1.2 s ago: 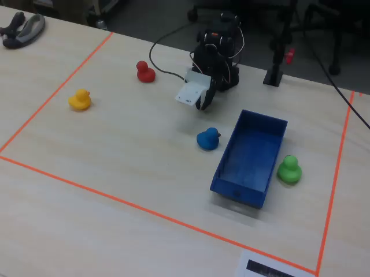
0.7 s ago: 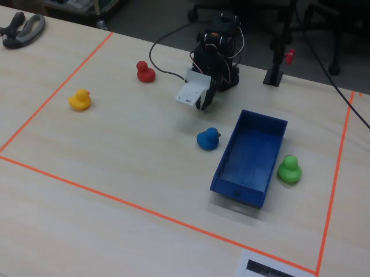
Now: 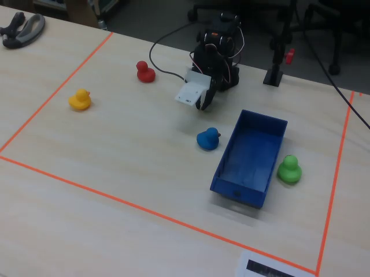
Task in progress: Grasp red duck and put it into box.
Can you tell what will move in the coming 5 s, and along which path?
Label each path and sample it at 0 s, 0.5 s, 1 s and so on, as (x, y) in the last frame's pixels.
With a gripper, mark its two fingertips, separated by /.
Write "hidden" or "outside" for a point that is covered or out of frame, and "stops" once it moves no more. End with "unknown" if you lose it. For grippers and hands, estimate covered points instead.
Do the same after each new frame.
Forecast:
red duck: (146, 72) (146, 72) (146, 72) (146, 72) (146, 72) (146, 72) (149, 71) (148, 70) (151, 67) (172, 72) (193, 77)
gripper: (200, 110)/(201, 110) (200, 110)/(204, 112) (174, 92)/(174, 92) (130, 51)/(131, 63) (118, 45)/(113, 59) (130, 52)/(126, 67) (145, 61)/(144, 77) (153, 70)/(154, 82) (151, 67)/(151, 69) (134, 57)/(134, 58) (181, 74)/(182, 74)

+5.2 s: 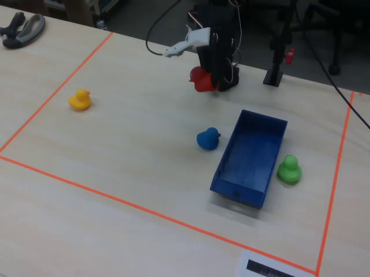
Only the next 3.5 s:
red duck: (203, 80) (244, 119) (262, 149) (263, 154) stops
gripper: (206, 87)/(208, 88) (260, 127)/(263, 128) (251, 140)/(272, 144) (194, 97)/(195, 97) (188, 100)/(188, 100) (197, 116)/(197, 116) (204, 111)/(204, 111) (204, 111)/(205, 112)

